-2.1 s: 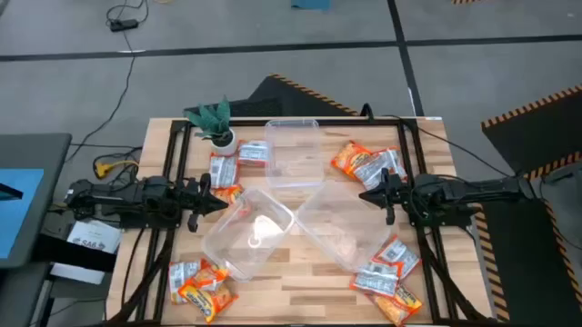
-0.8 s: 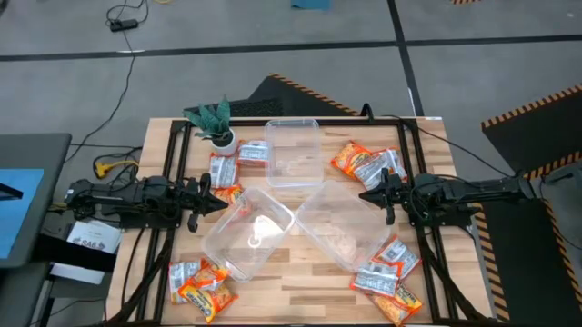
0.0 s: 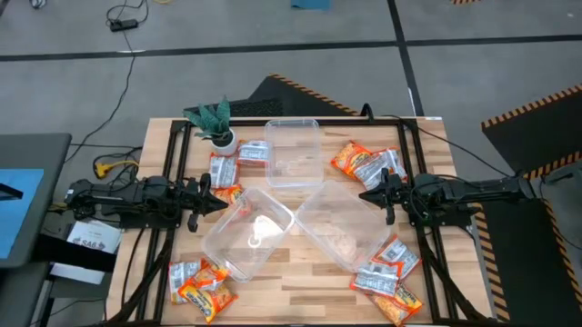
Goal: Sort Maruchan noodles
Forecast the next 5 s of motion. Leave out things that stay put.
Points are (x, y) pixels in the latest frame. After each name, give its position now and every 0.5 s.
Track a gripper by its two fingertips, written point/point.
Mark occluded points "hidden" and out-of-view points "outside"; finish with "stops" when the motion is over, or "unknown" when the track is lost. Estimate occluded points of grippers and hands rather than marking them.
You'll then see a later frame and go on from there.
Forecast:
robot's left gripper: (228, 206)/(228, 206) (228, 206)/(228, 206) (228, 206)/(228, 206) (228, 206)/(228, 206) (228, 206)/(228, 206) (229, 200)/(229, 200) (223, 172)/(225, 177) (214, 166)/(223, 171) (217, 165)/(226, 169) (222, 171)/(223, 171) (224, 167)/(224, 167)

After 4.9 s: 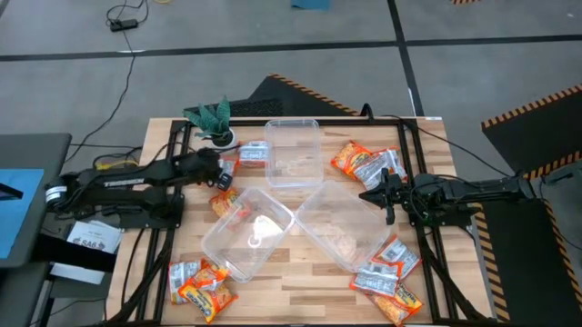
orange noodle packet: (222, 171) (230, 168) (243, 167) (276, 151) (297, 153) (297, 159) (295, 163) stops
robot's left gripper: (223, 169)/(223, 169) (226, 165)/(226, 165) (242, 159)/(242, 159) (282, 145)/(282, 145) (295, 141)/(296, 144) (296, 135)/(300, 146) (294, 137)/(298, 149) (268, 152)/(269, 166) (247, 172)/(245, 186) stops
robot's right gripper: (359, 197)/(359, 195) (359, 197)/(359, 195) (359, 197)/(359, 195) (359, 197)/(359, 195) (359, 197)/(359, 195) (359, 197)/(359, 195) (359, 197)/(359, 195) (359, 197)/(359, 195) (359, 197)/(359, 195) (359, 197)/(359, 195) (371, 171)/(371, 169)

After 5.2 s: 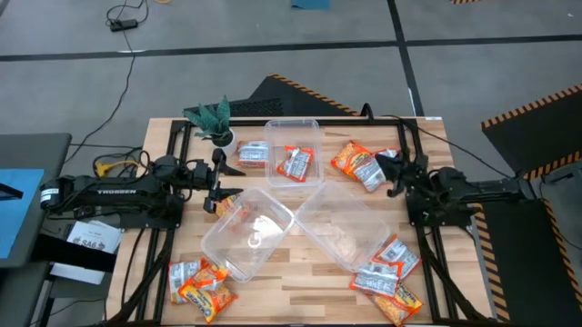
orange noodle packet: (374, 173) (374, 173) (374, 173) (373, 174) (373, 174) (358, 181) (343, 188) (344, 225) (343, 221) (325, 224) (323, 224)
robot's right gripper: (375, 155)/(375, 154) (372, 149)/(381, 146) (372, 151)/(385, 149) (370, 156)/(382, 154) (373, 158)/(373, 158) (364, 142)/(364, 142) (343, 179)/(343, 179) (339, 217)/(339, 216) (341, 213)/(342, 211) (338, 212)/(342, 199) (349, 184)/(358, 173)

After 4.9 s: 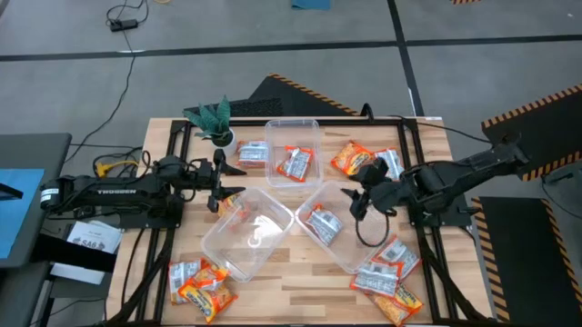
orange noodle packet: (229, 207) (229, 207) (229, 207) (229, 207) (229, 207) (229, 205) (230, 199) (237, 179) stops
robot's left gripper: (247, 173)/(246, 187) (236, 152)/(242, 161) (221, 172)/(226, 178) (220, 194)/(225, 199) (221, 197)/(227, 203) (223, 200)/(228, 206) (227, 203)/(227, 203) (228, 168)/(228, 168) (230, 168)/(230, 168) (233, 170)/(237, 176) (234, 165)/(241, 174)
robot's right gripper: (343, 189)/(350, 177) (366, 171)/(375, 163) (363, 173)/(372, 165) stops

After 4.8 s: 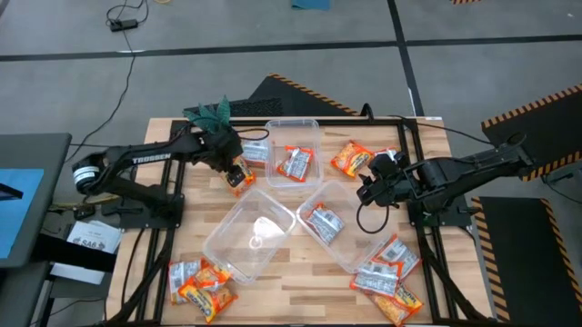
orange noodle packet: (237, 176) (238, 178) (237, 177) (235, 181) (242, 174) (251, 190) (259, 213) (266, 229) stops
robot's left gripper: (233, 164)/(240, 173) (237, 167)/(244, 176) (237, 176)/(238, 177) (236, 177)/(236, 177) (239, 159)/(239, 159) (254, 225)/(254, 225) (258, 216)/(257, 220) (261, 193)/(261, 207) (257, 179)/(256, 192) (252, 181)/(250, 194) (251, 181)/(250, 194)
robot's right gripper: (358, 175)/(368, 166) (359, 175)/(368, 166) (358, 175)/(368, 166) (358, 175)/(368, 166) (358, 175)/(367, 166) (357, 175)/(367, 166) (357, 175)/(367, 166) (361, 155)/(373, 149) (357, 146)/(367, 142) (349, 158)/(359, 154) (356, 158)/(357, 157)

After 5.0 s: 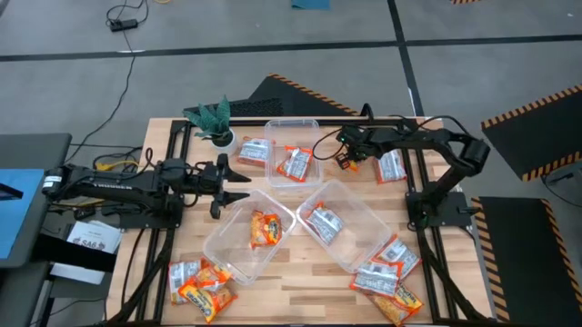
orange noodle packet: (352, 155) (353, 158) (345, 147) (350, 197) (354, 228) stops
orange noodle packet: (388, 166) (388, 166) (388, 166) (388, 166) (388, 166) (388, 166) (388, 166) (390, 165) (392, 166) (353, 145) (309, 143)
robot's right gripper: (356, 158)/(357, 157) (358, 152)/(358, 152) (351, 149)/(351, 148) (356, 210)/(357, 210) (358, 215)/(359, 212) (372, 159)/(376, 157) (376, 157)/(390, 155) (376, 158)/(390, 156) (380, 157)/(380, 157) (351, 137)/(351, 137) (304, 142)/(305, 141)

